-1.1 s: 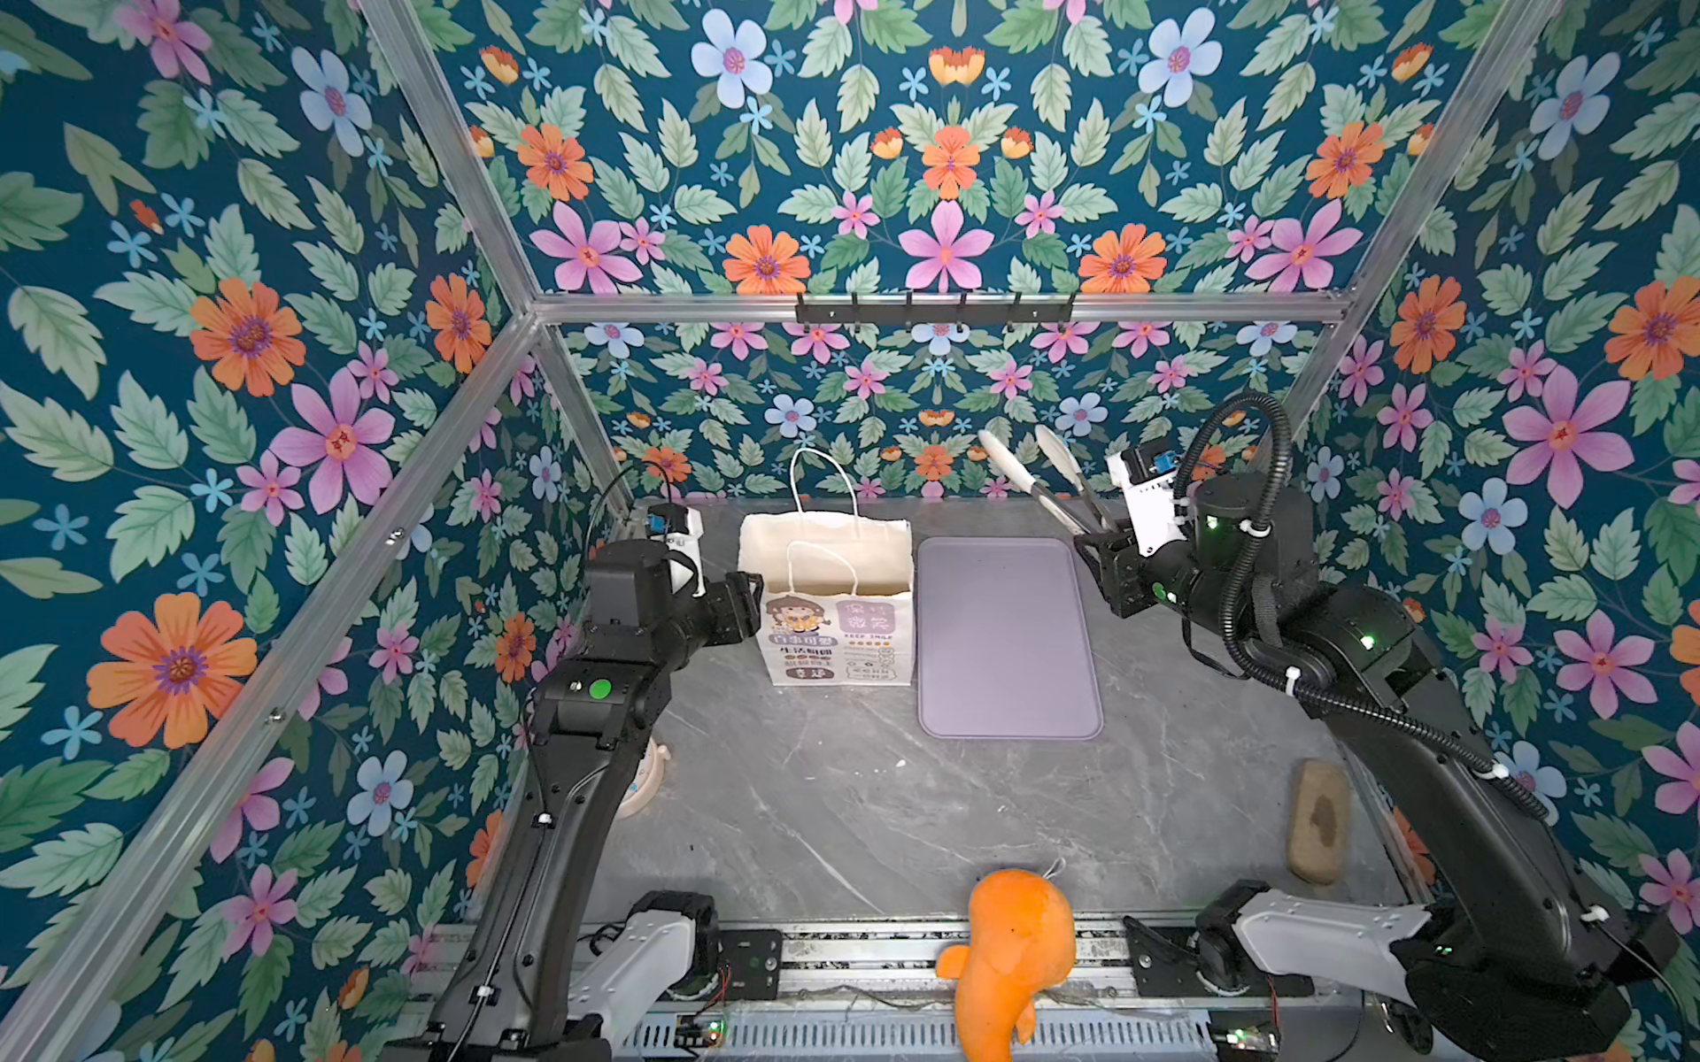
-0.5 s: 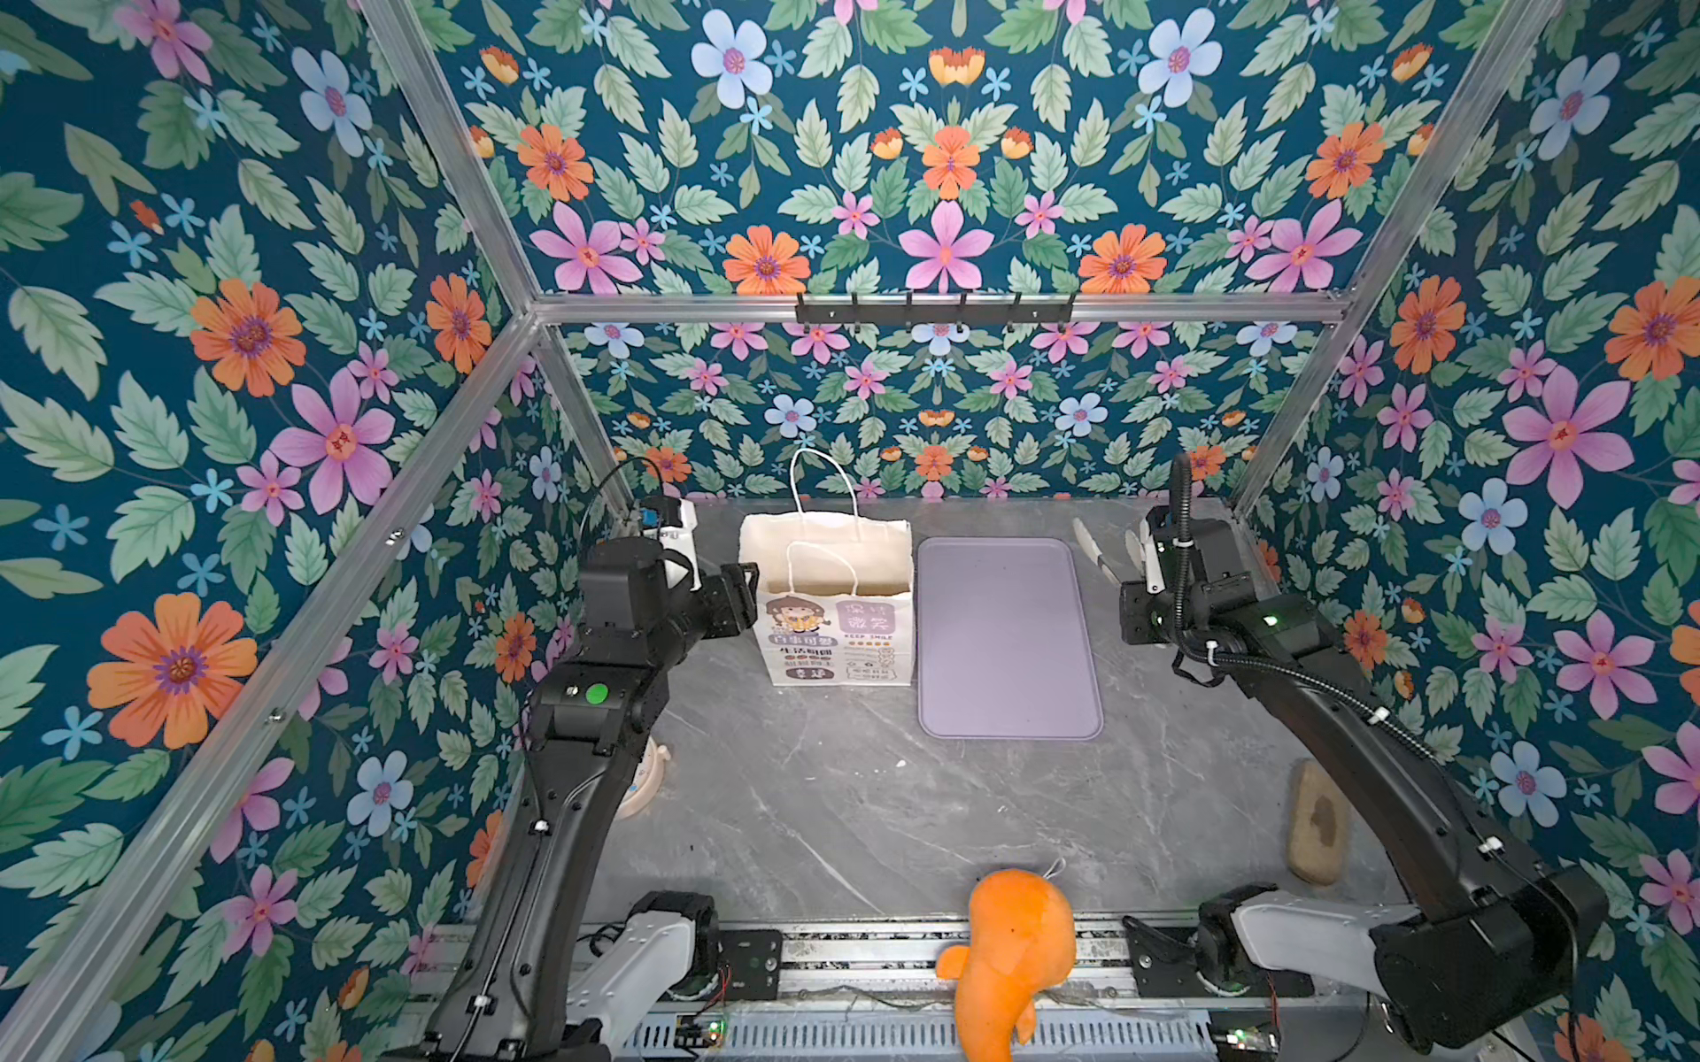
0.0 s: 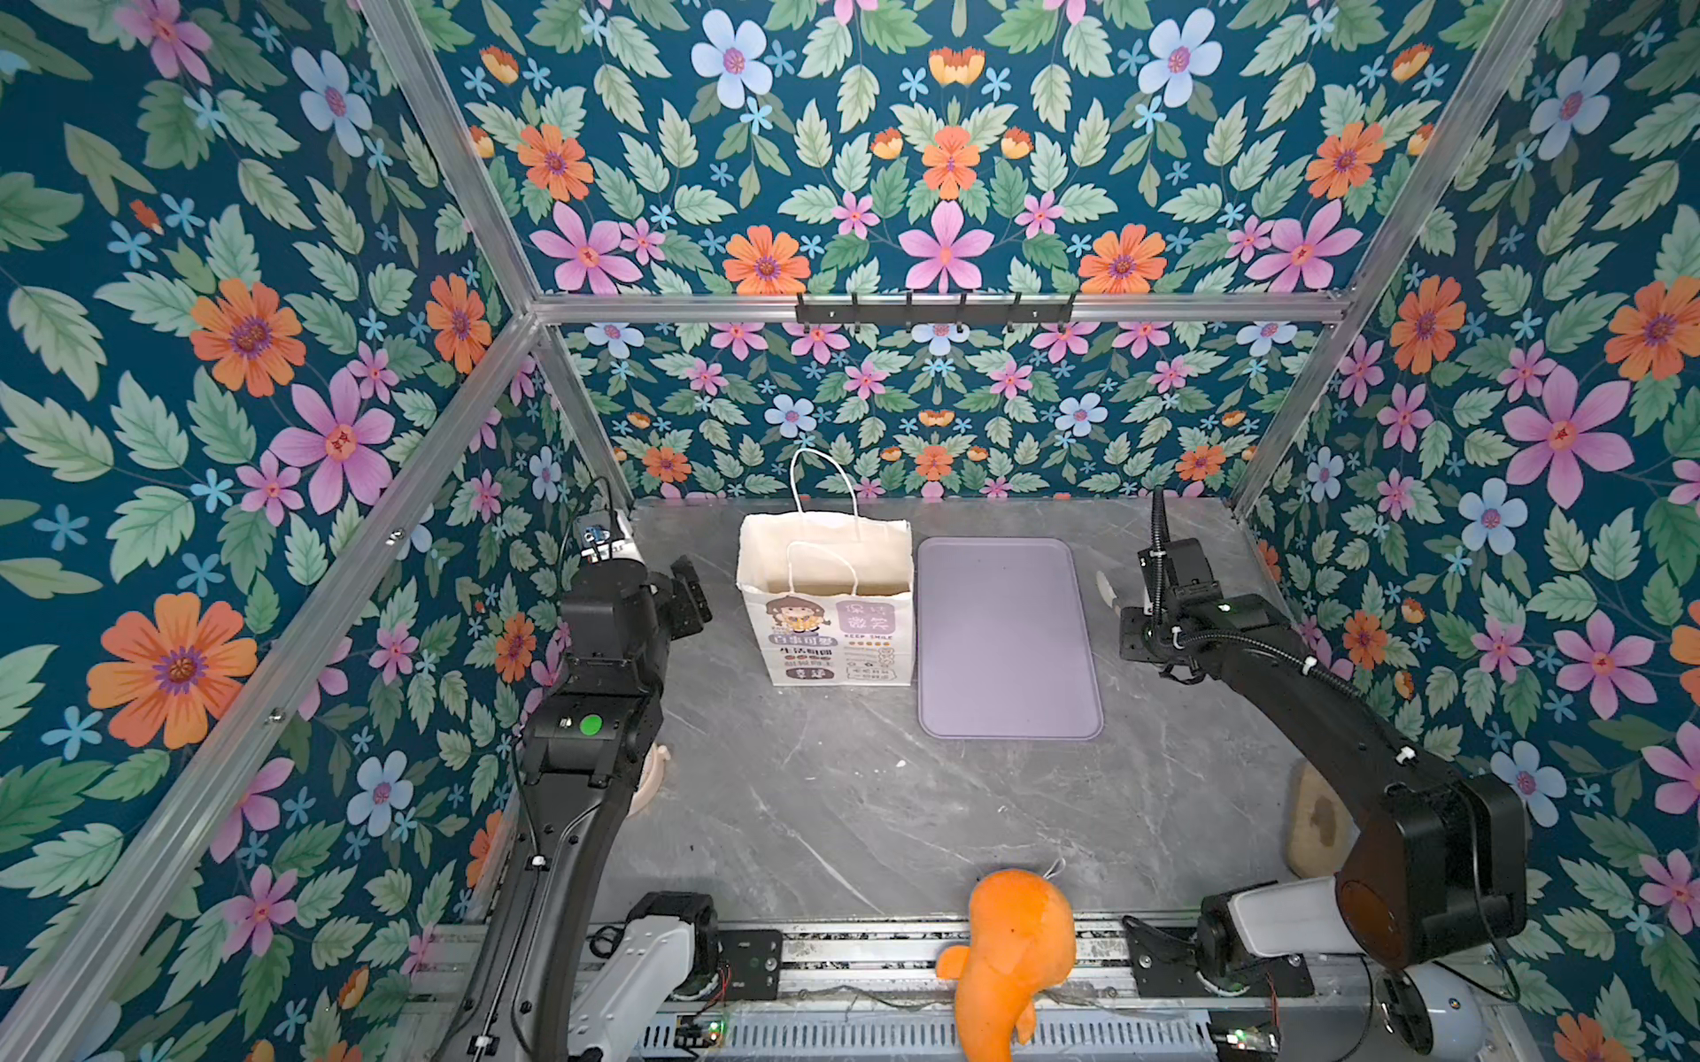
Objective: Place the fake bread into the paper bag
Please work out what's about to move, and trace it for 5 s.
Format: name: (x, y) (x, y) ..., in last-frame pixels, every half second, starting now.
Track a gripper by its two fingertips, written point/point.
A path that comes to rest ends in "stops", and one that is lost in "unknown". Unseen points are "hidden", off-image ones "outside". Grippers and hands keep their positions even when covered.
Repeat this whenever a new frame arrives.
left gripper: (645, 566)/(688, 558) (602, 590)/(656, 580) (593, 596)/(652, 584) (603, 596)/(667, 584) (614, 596)/(680, 583) (613, 607)/(681, 589) (600, 644)/(671, 615) (603, 688)/(672, 651) (622, 676)/(691, 642) (643, 663)/(713, 639) (649, 657)/(721, 634)
right gripper: (1124, 627)/(1153, 627) (1118, 652)/(1149, 652) (1125, 664)/(1157, 664) (1127, 663)/(1164, 663) (1128, 656)/(1174, 657) (1127, 642)/(1181, 643) (1126, 627)/(1182, 627) (1138, 639)/(1194, 639) stops

